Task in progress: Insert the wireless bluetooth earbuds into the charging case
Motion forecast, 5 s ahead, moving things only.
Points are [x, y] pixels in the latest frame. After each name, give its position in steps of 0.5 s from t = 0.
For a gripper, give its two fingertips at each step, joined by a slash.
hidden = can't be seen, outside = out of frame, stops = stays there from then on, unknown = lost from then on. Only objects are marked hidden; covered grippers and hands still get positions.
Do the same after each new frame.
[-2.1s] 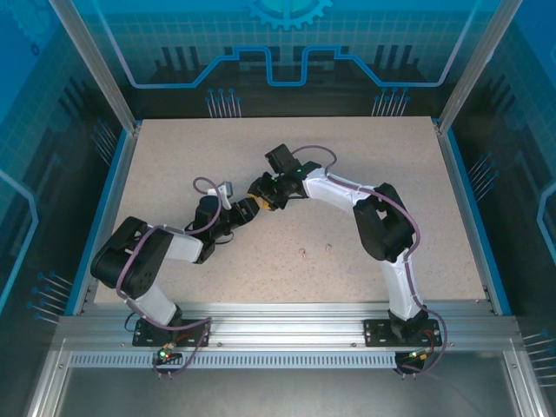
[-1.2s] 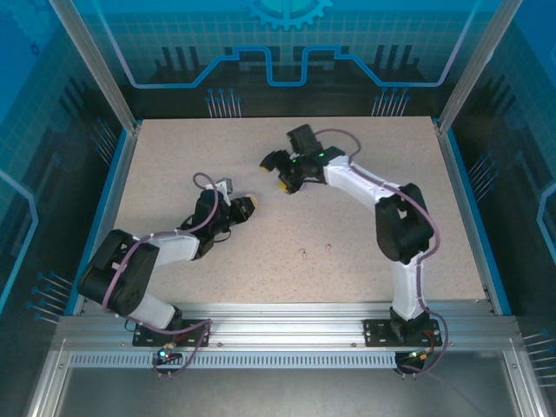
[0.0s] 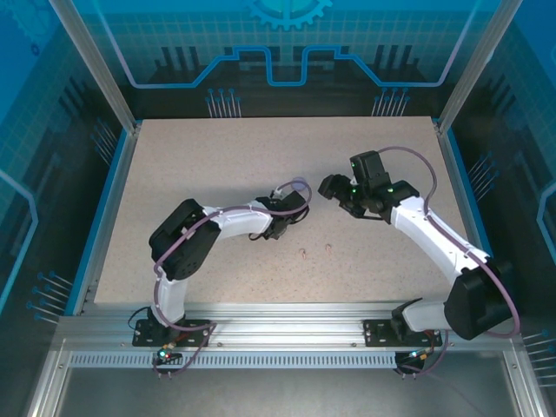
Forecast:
robot's left gripper: [255, 217]/[266, 222] [255, 203]/[280, 208] [226, 187]/[253, 178] [213, 185]/[238, 172] [209, 182]/[233, 168] [207, 183]/[231, 169] [199, 182]/[222, 166] [198, 189]/[221, 174] [202, 182]/[224, 166] stops
robot's right gripper: [323, 190]/[341, 203] [327, 188]/[347, 201] [285, 193]/[307, 199] [248, 204]/[269, 207] [241, 213]/[262, 214] [232, 212]/[253, 212] [222, 216]/[244, 215] [230, 228]/[252, 226] [240, 235]/[262, 233] [252, 235]/[276, 235] [254, 241]/[277, 241]

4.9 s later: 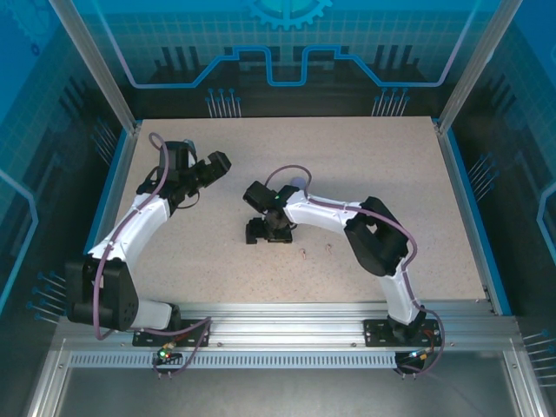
pink charging case: hidden [268, 226] [265, 225] [262, 223] [261, 223] [261, 223] [261, 223] [268, 214] [277, 196] stops
robot's left gripper: [203, 179]/[225, 163] [203, 179]/[225, 163] [204, 178]/[225, 161] [204, 168]/[225, 150] [201, 164]/[222, 145] [200, 165]/[221, 146] [200, 167]/[220, 148] [206, 188]/[223, 169] [233, 209]/[247, 194] [260, 214]/[270, 207] [264, 206]/[272, 200]
robot's right gripper: [254, 241]/[277, 241] [250, 230]/[273, 231] [249, 217]/[272, 220] [251, 211]/[272, 219] [256, 219]/[276, 227] [253, 221]/[271, 228] [255, 222]/[267, 227] [263, 213]/[276, 218] [273, 194]/[284, 200] stops

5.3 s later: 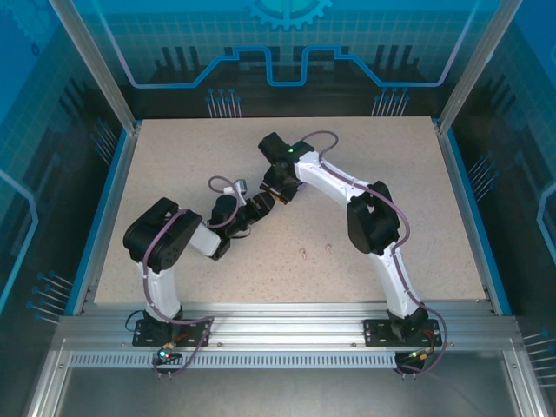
pink charging case: [274, 195] [271, 195] [275, 194] [281, 193] [285, 195] [289, 196] [290, 195] [291, 192] stops
robot's left gripper: [267, 201]/[274, 196] [270, 198]/[273, 195] [270, 198]/[272, 196] [278, 196]/[280, 196] [285, 201]/[287, 201] [286, 199]/[288, 199] [286, 197]/[288, 197] [287, 194]/[289, 194] stops
robot's right gripper: [268, 192]/[279, 199] [266, 191]/[277, 198] [261, 178]/[281, 192] [301, 169]/[321, 181] [301, 194]/[318, 197] [296, 199]/[311, 200] [305, 199]/[320, 203] [301, 195]/[309, 198] [298, 196]/[305, 199] [297, 194]/[303, 197] [296, 194]/[298, 195]

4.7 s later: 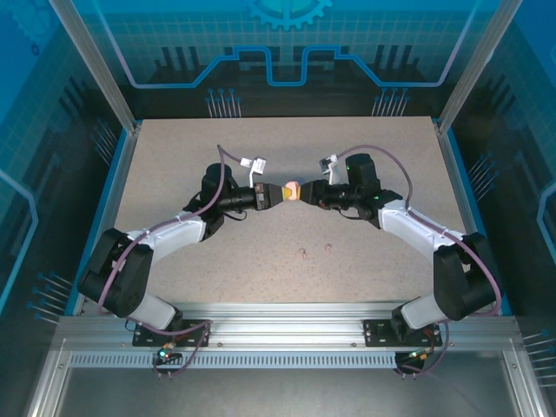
pink charging case: [292, 190] [292, 189] [292, 183] [289, 179] [285, 181] [283, 181] [282, 182] [282, 182] [282, 183] [279, 185] [273, 179]
robot's left gripper: [288, 193]/[290, 193] [288, 192]/[290, 192] [280, 192]/[291, 191] [262, 164]/[275, 167] [272, 182]/[279, 181] [278, 188]/[284, 188] [280, 187]/[284, 186] [281, 188]/[284, 187] [281, 188]/[283, 188] [276, 191]/[278, 191] [267, 182]/[270, 184]
robot's right gripper: [296, 194]/[301, 196] [296, 194]/[297, 194] [296, 185]/[296, 186] [299, 180]/[299, 180] [291, 180]/[291, 180] [288, 180]/[288, 180] [288, 181]/[288, 181] [288, 182]/[288, 182] [288, 181]/[289, 181] [292, 173]/[303, 166] [308, 205]/[324, 202]

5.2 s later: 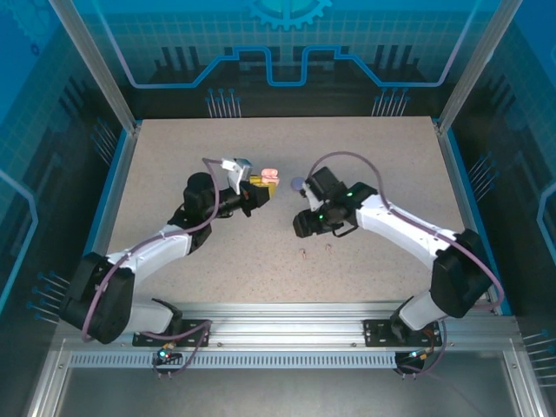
pink charging case: [270, 177] [255, 167] [242, 158] [242, 158] [248, 161] [255, 164] [261, 167] [281, 165] [291, 155] stops
pink earbud: [302, 253] hidden hidden hidden hidden hidden hidden hidden [297, 147] [289, 152] [290, 154]
robot's left gripper: [270, 181]/[273, 184] [247, 163]/[251, 166] [244, 162]/[249, 165] [244, 162]/[249, 165] [244, 162]/[249, 166] [246, 162]/[251, 165] [264, 171]/[268, 176] [284, 167]/[288, 173] [293, 157]/[298, 163] stops
robot's right gripper: [300, 229]/[316, 225] [297, 252]/[310, 247] [298, 256]/[309, 251] [297, 253]/[306, 249] [299, 252]/[305, 250] [301, 247]/[304, 246] [313, 194]/[315, 194] [316, 145]/[319, 144] [300, 145]/[303, 143] [293, 148]/[295, 146] [296, 149]/[298, 148]

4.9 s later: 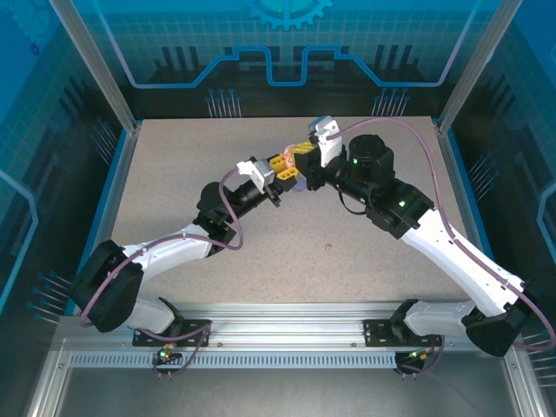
pink charging case: [293, 155] [293, 156] [293, 156] [293, 156] [288, 154] [279, 155] [275, 157] stops
pink earbud: [290, 154] [291, 155] [291, 157] hidden [288, 155] [278, 157] [274, 159] stops
robot's left gripper: [295, 159]/[299, 164] [295, 159]/[299, 164] [295, 160]/[299, 165] [295, 160]/[299, 165] [289, 157]/[294, 162] [278, 157]/[283, 163] stops
robot's right gripper: [295, 150]/[297, 148] [295, 151]/[297, 150] [293, 157]/[295, 155] [285, 155]/[302, 142] [340, 150]/[364, 147] [333, 219]/[351, 223] [325, 241]/[337, 243] [324, 243]/[333, 245] [323, 244]/[332, 246] [327, 245]/[331, 246] [325, 235]/[327, 235]

